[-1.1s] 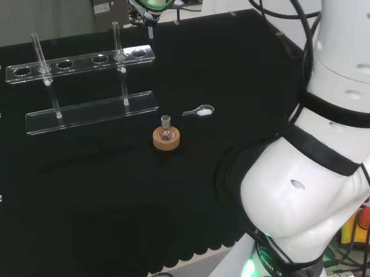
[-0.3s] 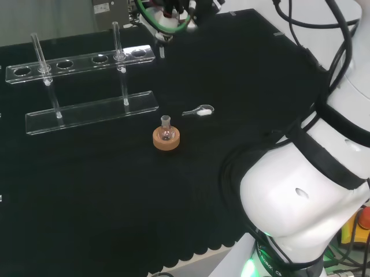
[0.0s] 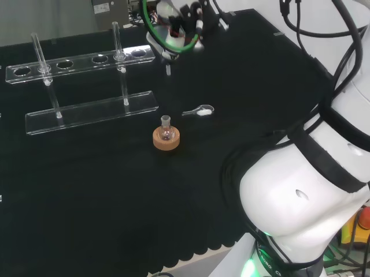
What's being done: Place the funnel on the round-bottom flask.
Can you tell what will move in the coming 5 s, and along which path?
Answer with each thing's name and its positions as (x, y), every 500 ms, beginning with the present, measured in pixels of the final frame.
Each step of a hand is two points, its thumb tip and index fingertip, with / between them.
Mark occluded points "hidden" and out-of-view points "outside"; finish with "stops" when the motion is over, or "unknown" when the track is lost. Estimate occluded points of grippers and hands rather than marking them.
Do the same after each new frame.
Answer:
translucent plastic funnel: (165, 48) (169, 68) (169, 81) (168, 87) (167, 89) (166, 91) (166, 93) (166, 95) (166, 95) (163, 94) (160, 95)
five-fingered robot hand: (167, 61)/(172, 54) (170, 81)/(174, 74) (169, 95)/(174, 88) (169, 100)/(173, 93) (168, 103)/(173, 96) (167, 104)/(172, 98) (166, 107)/(172, 100) (167, 108)/(172, 101) (167, 108)/(172, 101) (164, 107)/(170, 100) (162, 108)/(167, 101)

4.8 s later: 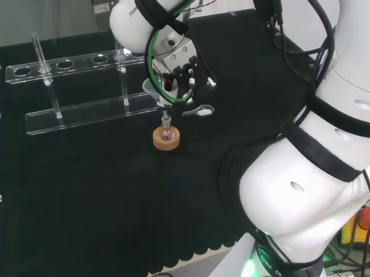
translucent plastic funnel: (161, 94) (160, 96) (160, 97) (160, 97) (160, 99) (159, 101) (158, 101) (157, 101) (159, 103) (161, 104) (163, 105)
five-fingered robot hand: (162, 107)/(167, 100) (161, 110)/(166, 103) (161, 110)/(166, 104) (162, 111)/(167, 104) (161, 113)/(166, 106) (159, 114)/(165, 107) (158, 115)/(164, 107) (157, 115)/(163, 107) (160, 116)/(166, 108) (161, 115)/(170, 108) (160, 112)/(174, 107)

